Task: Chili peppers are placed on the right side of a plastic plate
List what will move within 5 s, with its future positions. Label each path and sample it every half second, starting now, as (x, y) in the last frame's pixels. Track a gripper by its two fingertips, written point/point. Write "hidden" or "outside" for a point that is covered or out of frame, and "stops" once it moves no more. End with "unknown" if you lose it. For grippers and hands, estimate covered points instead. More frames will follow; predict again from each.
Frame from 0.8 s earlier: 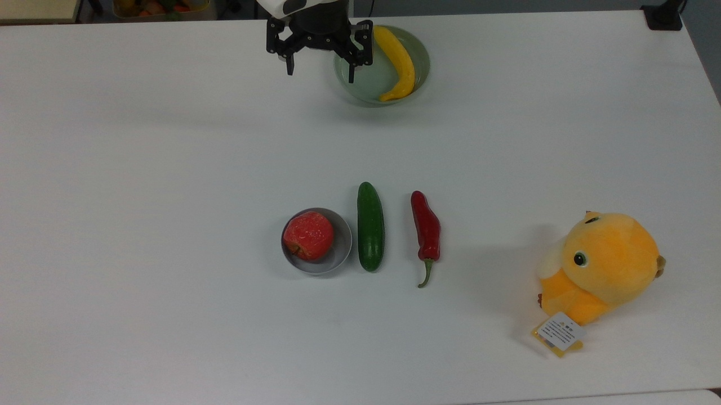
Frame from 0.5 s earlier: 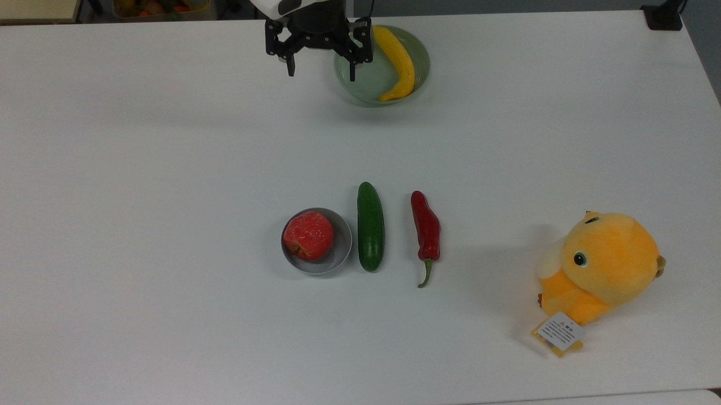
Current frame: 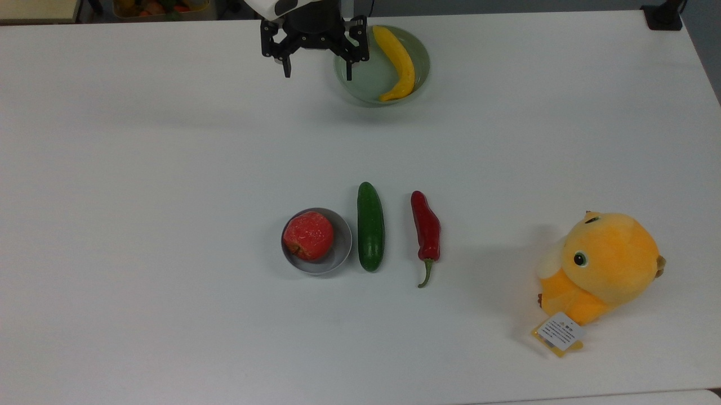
red chili pepper: (427, 231) (427, 231) (427, 231) (427, 231) (427, 231) (429, 231) (431, 232) (406, 207) (364, 132) (327, 61) (314, 52)
black two-finger gripper: (287, 77)/(349, 80) (295, 114)/(357, 117) (355, 160)/(420, 159) (389, 205)/(448, 200) (404, 226)/(458, 222) (418, 238)/(453, 234) (424, 241)/(447, 237) (398, 214)/(422, 212) (355, 140)/(380, 138) (319, 70)/(342, 65) (306, 61)/(327, 55)

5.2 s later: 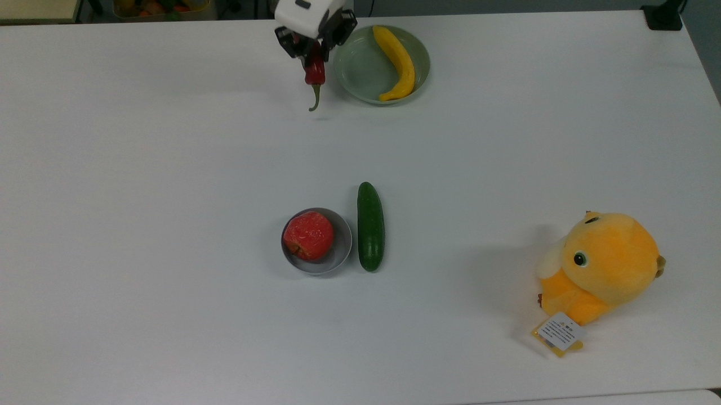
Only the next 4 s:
red chili pepper: (313, 58) (319, 78) (320, 81) (324, 78) (319, 85) stops
black two-finger gripper: (305, 66)/(326, 61) (311, 86)/(332, 81) (312, 89)/(333, 84) (316, 86)/(336, 80) (306, 86)/(349, 74) (298, 81)/(351, 79) (264, 73)/(325, 79) (266, 79)/(328, 84) (280, 81)/(341, 82)

